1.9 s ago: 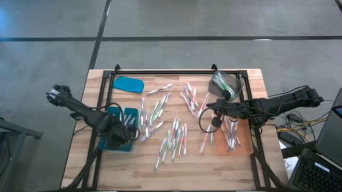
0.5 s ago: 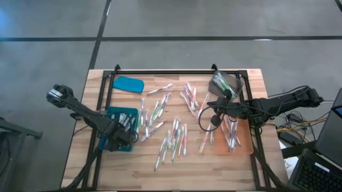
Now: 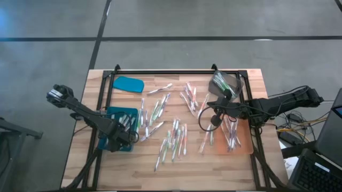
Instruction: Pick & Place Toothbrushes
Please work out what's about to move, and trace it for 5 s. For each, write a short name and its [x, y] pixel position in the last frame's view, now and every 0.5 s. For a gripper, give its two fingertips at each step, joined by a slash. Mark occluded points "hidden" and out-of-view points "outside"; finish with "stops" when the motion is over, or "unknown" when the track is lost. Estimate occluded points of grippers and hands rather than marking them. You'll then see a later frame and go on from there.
robot's left gripper: [120, 139]/[118, 139] [119, 135]/[116, 135] [124, 133]/[122, 134] [154, 135]/[153, 136] [164, 138]/[163, 139] [162, 145]/[161, 146] [165, 142]/[163, 144] [168, 123]/[168, 126] [167, 106]/[168, 109] [164, 96]/[165, 99] [164, 96]/[165, 98]
robot's right gripper: [207, 104]/[207, 103] [207, 104]/[207, 104] [207, 104]/[207, 104] [207, 104]/[207, 104] [207, 103]/[207, 103] [206, 96]/[206, 96] [203, 88]/[203, 88] [191, 101]/[191, 101] [186, 121]/[186, 121] [192, 130]/[192, 130] [205, 136]/[205, 136]

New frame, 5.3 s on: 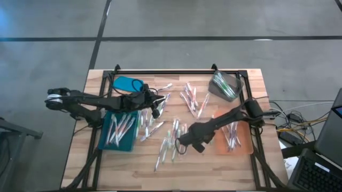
green wrapped toothbrush: [212, 130] [212, 130] [212, 130] [212, 130] [211, 132] [205, 139] [202, 142] stops
orange wrapped toothbrush: [205, 139] [205, 139] [205, 139] [205, 139] [203, 140] [199, 143] [196, 144] stops
robot's right gripper: [211, 137]/[211, 137] [213, 137]/[213, 137] [210, 141]/[210, 141] [213, 139]/[213, 139] [212, 143]/[212, 143] [201, 151]/[201, 151] [194, 159]/[195, 159] [197, 156]/[197, 156] [197, 153]/[201, 151] [196, 155]/[202, 151] [199, 156]/[204, 153]

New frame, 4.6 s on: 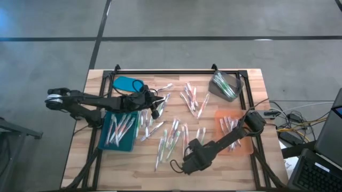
green wrapped toothbrush: [201, 142] [199, 143] [198, 144] [196, 145] [198, 137] [194, 127] [192, 111] [198, 86] [208, 78] [220, 75] [222, 81]
orange wrapped toothbrush: [196, 144] [194, 144] [192, 145] [189, 146] stops
robot's right gripper: [196, 155]/[203, 151] [199, 156]/[203, 153] [199, 157]/[201, 156] [202, 156]/[202, 155] [204, 147]/[204, 147] [200, 136]/[200, 136] [197, 119]/[198, 119] [204, 95]/[205, 95] [219, 81]/[219, 81] [228, 81]/[229, 81] [235, 87]/[235, 86]

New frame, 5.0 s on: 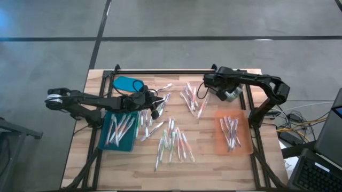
robot's right gripper: [235, 87]/[235, 86] [234, 89]/[234, 88] [230, 90]/[231, 90] [229, 91]/[231, 89] [228, 91]/[232, 88] [228, 87]/[233, 83] [223, 76]/[227, 73] [214, 76]/[216, 74] [209, 85]/[209, 84] [198, 87]/[198, 87] [188, 84]/[188, 84]

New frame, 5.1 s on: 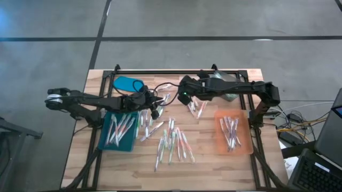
robot's right gripper: [188, 84]/[188, 83] [188, 84]/[190, 83] [187, 91]/[190, 88] [190, 98]/[194, 94] [190, 98]/[194, 94] [187, 101]/[190, 97] [188, 101]/[191, 98] [187, 105]/[190, 101] [187, 104]/[190, 100] [191, 106]/[194, 102] [193, 105]/[193, 104]

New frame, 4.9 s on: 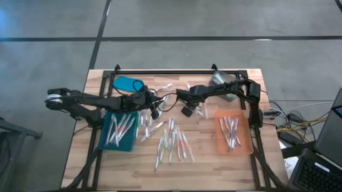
purple wrapped toothbrush: [193, 100] [192, 95] [186, 98] [180, 102] [184, 104] [200, 111] [221, 123] [228, 125] [228, 127] [228, 129] [228, 131]
robot's right gripper: [192, 105]/[193, 104] [191, 102]/[191, 102] [181, 105]/[181, 105] [178, 105]/[178, 105] [187, 110]/[187, 109] [202, 118]/[202, 118] [222, 131]/[223, 130] [231, 130]/[232, 129] [230, 132]/[231, 132] [230, 133]/[231, 133] [235, 136]/[235, 136]

